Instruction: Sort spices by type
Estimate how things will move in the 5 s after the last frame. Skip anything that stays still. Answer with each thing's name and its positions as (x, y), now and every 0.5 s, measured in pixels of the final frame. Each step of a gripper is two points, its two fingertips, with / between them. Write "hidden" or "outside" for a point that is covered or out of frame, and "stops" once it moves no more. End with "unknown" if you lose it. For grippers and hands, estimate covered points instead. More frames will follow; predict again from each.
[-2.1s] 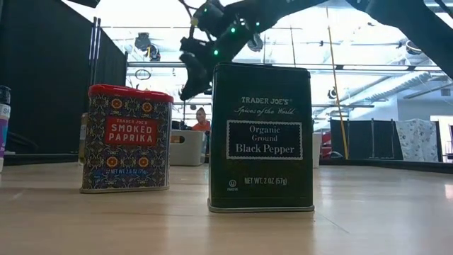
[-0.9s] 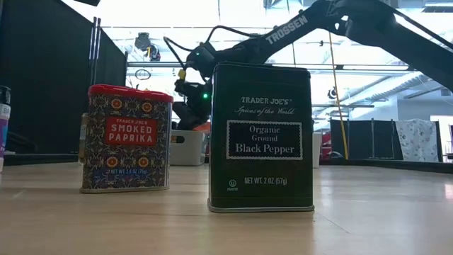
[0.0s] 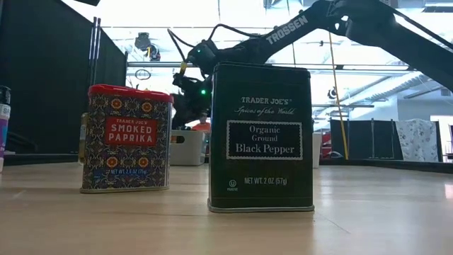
smoked paprika tin with red lid: (127, 139) (127, 139) (127, 139) (127, 139) (127, 139) (127, 139) (127, 139) (130, 138) (141, 132) (153, 127) hidden
right gripper: (170, 132)/(175, 132) (169, 134)/(174, 134) (173, 121)/(177, 121) (181, 105)/(184, 105) (188, 59)/(192, 61) (176, 18)/(228, 15) (135, 12)/(192, 21) (117, 44)/(135, 76) (135, 73)/(148, 92) (153, 102)/(162, 108) (202, 105)/(208, 107)

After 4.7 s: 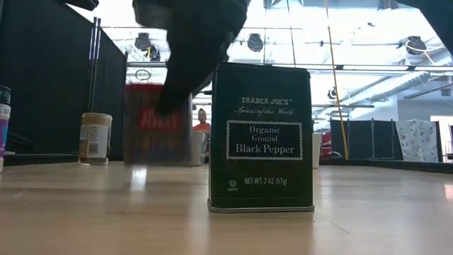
right gripper: (161, 113)/(167, 115) (229, 100)/(235, 102) (279, 108)/(285, 111) (289, 116)/(295, 118) (291, 122)/(297, 123) (292, 127)/(299, 129) (292, 127)/(299, 129) (292, 127)/(299, 128) (291, 121)/(298, 123) stops

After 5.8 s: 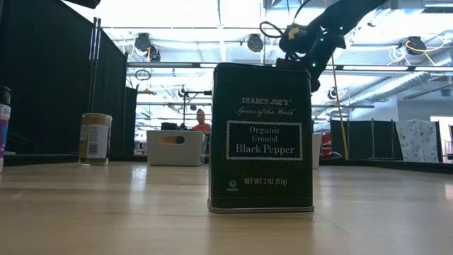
right gripper: (291, 120)/(297, 122) (291, 123)/(297, 125) (291, 125)/(297, 126) (290, 126)/(297, 127) (289, 132)/(296, 133) (288, 139)/(295, 140) (288, 139)/(296, 140) (287, 138)/(296, 139) (286, 138)/(297, 139) (287, 138)/(298, 139) (287, 138)/(301, 140)

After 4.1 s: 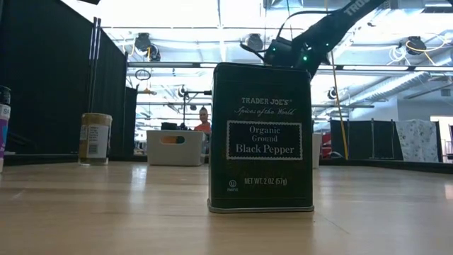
left gripper: (97, 4)/(98, 2) (97, 4)/(98, 2) (98, 4)/(98, 1) (98, 4)/(99, 1) (104, 10)/(105, 8) (128, 42)/(132, 39) (124, 66)/(125, 63) (114, 88)/(109, 86) (106, 107)/(97, 104) (106, 113)/(95, 109) (102, 118)/(91, 116)
right gripper: (286, 137)/(297, 139) (287, 138)/(299, 139) (287, 136)/(301, 138) (285, 125)/(298, 127) (276, 98)/(286, 101) (269, 55)/(275, 55) (269, 48)/(274, 48) (271, 49)/(275, 50) (274, 52)/(277, 53) (276, 54)/(279, 55) (277, 55)/(280, 56)

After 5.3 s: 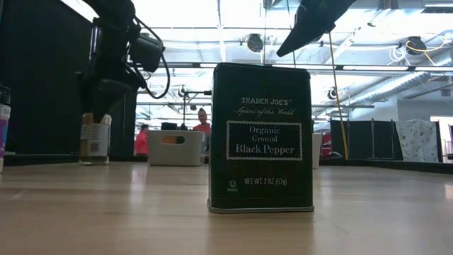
left gripper: (97, 123)/(89, 123) (97, 123)/(91, 124) (96, 123)/(93, 124) (94, 122)/(92, 123) (92, 120)/(89, 122) (94, 122)/(91, 122) (100, 122)/(93, 122) (106, 120)/(93, 121) (110, 121)/(94, 121) (107, 128)/(95, 128) (110, 125)/(99, 124)

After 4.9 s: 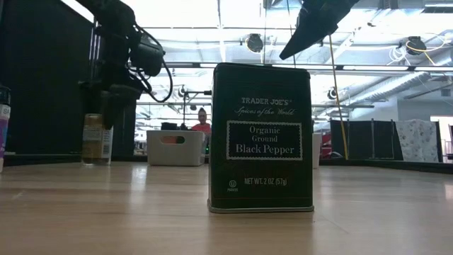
glass spice jar with white label: (98, 140) (118, 115) (138, 89) (159, 64) (189, 30) (224, 23) (246, 22) (260, 10) (263, 3) (267, 1) (271, 1)
left gripper: (108, 130)/(96, 130) (121, 103)/(111, 102) (134, 76)/(126, 75) (147, 50)/(142, 48) (162, 19)/(183, 7) (195, 22)/(213, 8) (216, 26)/(232, 12) (227, 11)/(242, 1) (229, 6)/(244, 0) (232, 4)/(246, 0) (236, 2)/(249, 0)
right gripper: (280, 57)/(282, 59) (275, 53)/(278, 55) (270, 49)/(273, 51) (265, 45)/(268, 47) (256, 29)/(256, 40) (256, 9)/(249, 33) (259, 1)/(248, 30) (263, 0)/(256, 29) (272, 0)/(262, 29) (272, 0)/(258, 26) (269, 0)/(252, 23)

